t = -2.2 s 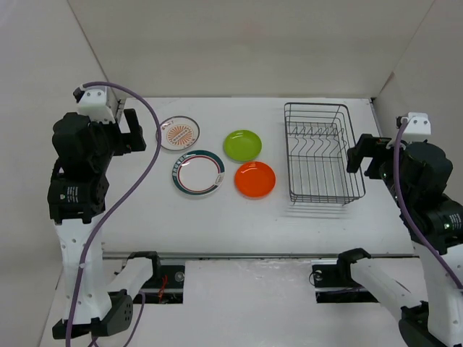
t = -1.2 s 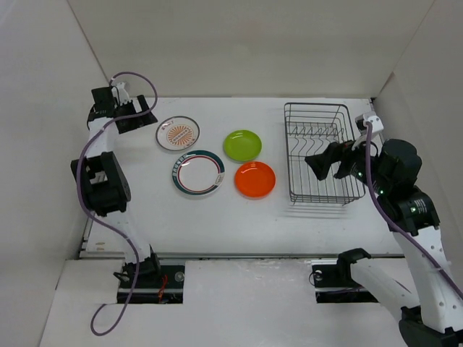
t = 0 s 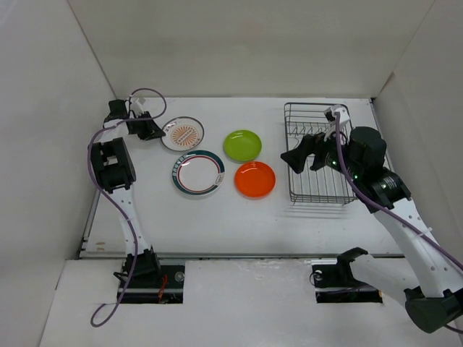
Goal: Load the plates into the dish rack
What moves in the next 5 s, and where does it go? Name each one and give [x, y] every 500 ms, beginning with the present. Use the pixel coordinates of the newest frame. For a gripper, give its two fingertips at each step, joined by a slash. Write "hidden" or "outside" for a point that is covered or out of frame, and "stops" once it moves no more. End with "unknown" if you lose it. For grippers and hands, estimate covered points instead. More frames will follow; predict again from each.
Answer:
white plate with orange sunburst: [182, 134] [184, 132] [188, 111] [204, 126] [222, 130] [274, 113] [312, 114] [313, 125] [305, 129] [303, 132] [302, 133]
robot's left gripper: [164, 135]/[165, 135] [165, 130]/[165, 130] [168, 109]/[168, 109] [183, 116]/[184, 116] [187, 123]/[187, 123] [173, 122]/[188, 120] [152, 120]/[174, 119] [148, 126]/[172, 125] [151, 149]/[174, 148] [156, 162]/[177, 162] [168, 177]/[182, 175]
robot's right gripper: [281, 154]/[301, 145] [268, 160]/[287, 151] [247, 154]/[264, 146] [220, 125]/[234, 118] [224, 125]/[224, 125] [306, 97]/[306, 97] [328, 108]/[329, 108] [327, 113]/[328, 113] [317, 117]/[319, 117] [298, 119]/[324, 116] [290, 108]/[319, 104]

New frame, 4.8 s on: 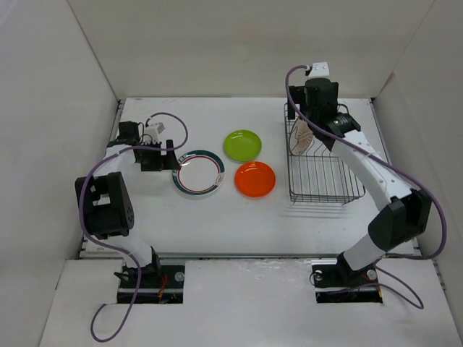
white plate with teal rim: [198, 172] [198, 172] [194, 171] [188, 158] [201, 155] [251, 121] [348, 97] [334, 116] [324, 120] [322, 122] [316, 128]
robot's left gripper: [162, 169]/[179, 168] [175, 175]/[181, 174] [172, 170]/[173, 170] [166, 149]/[166, 149] [173, 151]/[173, 151] [162, 148]/[177, 151] [149, 140]/[172, 142] [148, 141]/[172, 142] [149, 142]/[172, 143] stops
robot's right gripper: [296, 106]/[323, 104] [282, 115]/[309, 109] [266, 135]/[289, 128] [229, 153]/[244, 138] [210, 155]/[211, 154] [268, 118]/[269, 117] [361, 101]/[363, 102] [347, 119]/[348, 119] [336, 121]/[338, 121] [334, 122]/[336, 122] [326, 125]/[336, 126]

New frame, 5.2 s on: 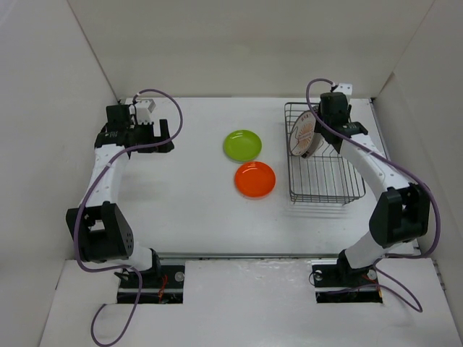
green plate: [242, 145] [242, 145] [242, 145] [242, 145] [243, 145] [243, 144] [238, 142] [239, 145] [242, 147] [262, 129] [325, 95]
robot's left gripper: [150, 145]/[173, 146] [160, 148]/[181, 150] [191, 151]/[206, 150] [217, 142]/[230, 138] [225, 140]/[231, 138] [228, 140]/[229, 139] [225, 136]/[226, 136] [221, 126]/[222, 127] [228, 131]/[228, 132] [224, 125]/[230, 129] [209, 116]/[229, 124]
robot's right gripper: [324, 125]/[338, 127] [334, 105]/[362, 111] [299, 124]/[324, 120] [283, 146]/[306, 139] [281, 150]/[305, 144] [280, 151]/[303, 146] [275, 157]/[297, 151] [263, 140]/[283, 130] [255, 144]/[269, 136] [258, 138]/[258, 138] [367, 86]/[368, 86]

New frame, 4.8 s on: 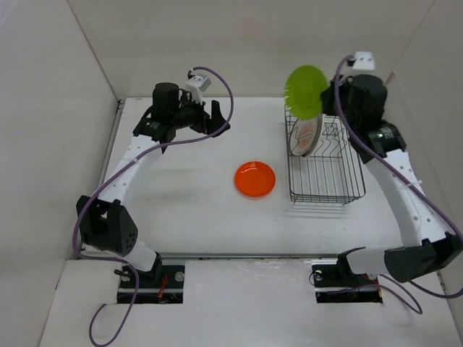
green plate: [306, 93] [367, 100] [344, 123] [333, 133] [331, 137] stops
orange plate: [255, 179] [255, 179] [255, 179] [255, 179] [255, 179] [255, 179] [255, 179] [254, 183] [243, 159] [245, 154] [265, 139]
robot's left gripper: [210, 116]/[230, 125] [207, 126]/[227, 133] [209, 128]/[229, 135] [213, 130]/[233, 138] [219, 138]/[237, 147] [227, 164]/[242, 170] [237, 170]/[244, 172] [241, 172]/[242, 172] [230, 144]/[230, 144] [231, 137]/[231, 138] [222, 124]/[237, 138]
robot's right gripper: [324, 94]/[325, 94] [382, 103]/[383, 104] [361, 121]/[361, 121] [346, 130]/[348, 130] [341, 118]/[368, 121] [343, 98]/[374, 103] [333, 111]/[362, 114] [326, 122]/[354, 124] [296, 136]/[316, 127] [253, 164]/[263, 151] [269, 141]/[270, 141]

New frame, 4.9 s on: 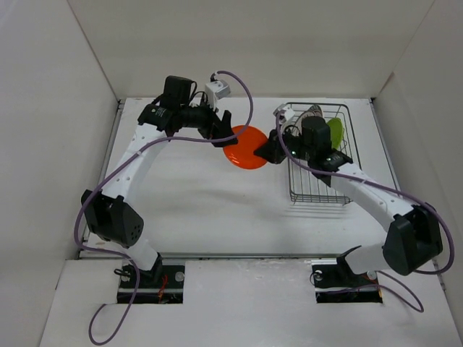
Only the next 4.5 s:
orange plate: [246, 147] [358, 102] [347, 111] [336, 120] [333, 119] [332, 121] [325, 134] [323, 137] stops
robot's left gripper: [224, 126]/[238, 140] [213, 123]/[233, 135] [214, 125]/[234, 137] [214, 126]/[233, 138] [213, 130]/[233, 142] [213, 130]/[233, 142] [213, 130]/[233, 142] [208, 127]/[229, 138] [125, 94]/[159, 95] [84, 125]/[127, 123]
robot's right gripper: [255, 151]/[256, 149] [360, 112]/[363, 113] [359, 121]/[361, 121] [341, 128]/[343, 129] [337, 127]/[340, 128] [340, 128]/[342, 129] [335, 132]/[341, 133] [334, 118]/[360, 123] [351, 112]/[384, 115] [390, 161]/[429, 166]

